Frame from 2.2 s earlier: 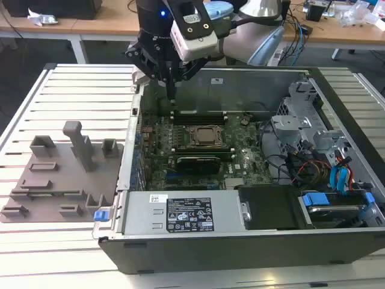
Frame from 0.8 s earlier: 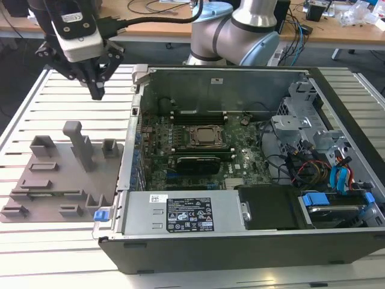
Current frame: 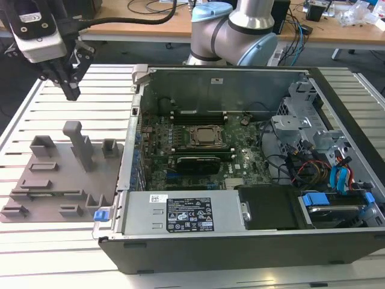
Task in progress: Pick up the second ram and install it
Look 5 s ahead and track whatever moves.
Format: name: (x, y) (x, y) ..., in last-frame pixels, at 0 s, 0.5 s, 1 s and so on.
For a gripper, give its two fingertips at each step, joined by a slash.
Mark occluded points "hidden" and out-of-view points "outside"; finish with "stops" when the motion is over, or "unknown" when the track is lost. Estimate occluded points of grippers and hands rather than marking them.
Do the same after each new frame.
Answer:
gripper: (74, 98)/(74, 98) (61, 98)/(61, 98) (45, 99)/(45, 99) (29, 99)/(29, 99) (18, 100)/(18, 100) (24, 100)/(24, 100) (45, 100)/(45, 100) (46, 100)/(46, 100) (35, 107)/(35, 107) (23, 129)/(23, 129) (23, 129)/(23, 129)

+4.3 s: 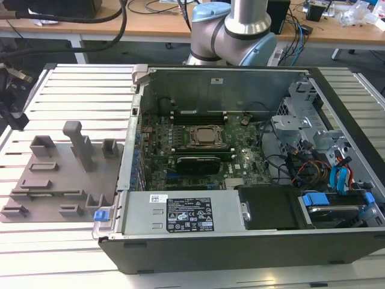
gripper: (27, 122)/(27, 122) (23, 129)/(23, 129) stops

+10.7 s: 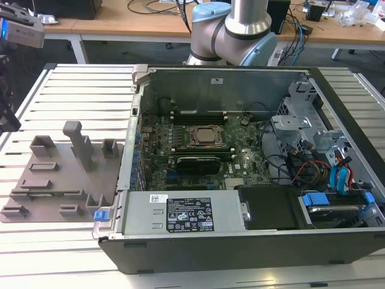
gripper: (17, 129)/(17, 129) (17, 129)/(17, 129) (20, 124)/(14, 134) (21, 127)/(16, 136) (26, 134)/(21, 143) (29, 138)/(24, 147) (32, 143)/(27, 152) (33, 145)/(29, 154) (35, 148)/(31, 157) (37, 151)/(33, 160) (39, 154)/(35, 163)

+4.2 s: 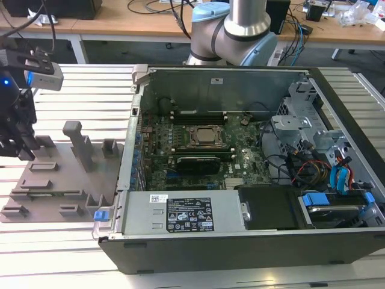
gripper: (36, 149)/(32, 158) (38, 152)/(34, 161) (39, 155)/(35, 164) (41, 160)/(37, 169) (43, 163)/(39, 172) (44, 166)/(41, 175) (46, 171)/(43, 179) (48, 177)/(44, 186) (51, 181)/(47, 190) (54, 186)/(51, 194) (54, 190)/(51, 198)

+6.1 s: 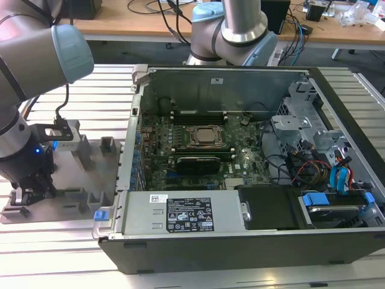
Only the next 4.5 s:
green RAM stick: (48, 193) (48, 193) (48, 193) (45, 190) (39, 183) (32, 173) (25, 163) (20, 156) (16, 151) (8, 137)
gripper: (53, 194)/(52, 195) (53, 194)/(52, 195) (53, 194)/(52, 195) (50, 190)/(49, 192) (43, 181)/(43, 183) (37, 173)/(36, 175) (30, 164)/(29, 166) (24, 156)/(23, 158) (20, 151)/(19, 153) (11, 140)/(10, 142)

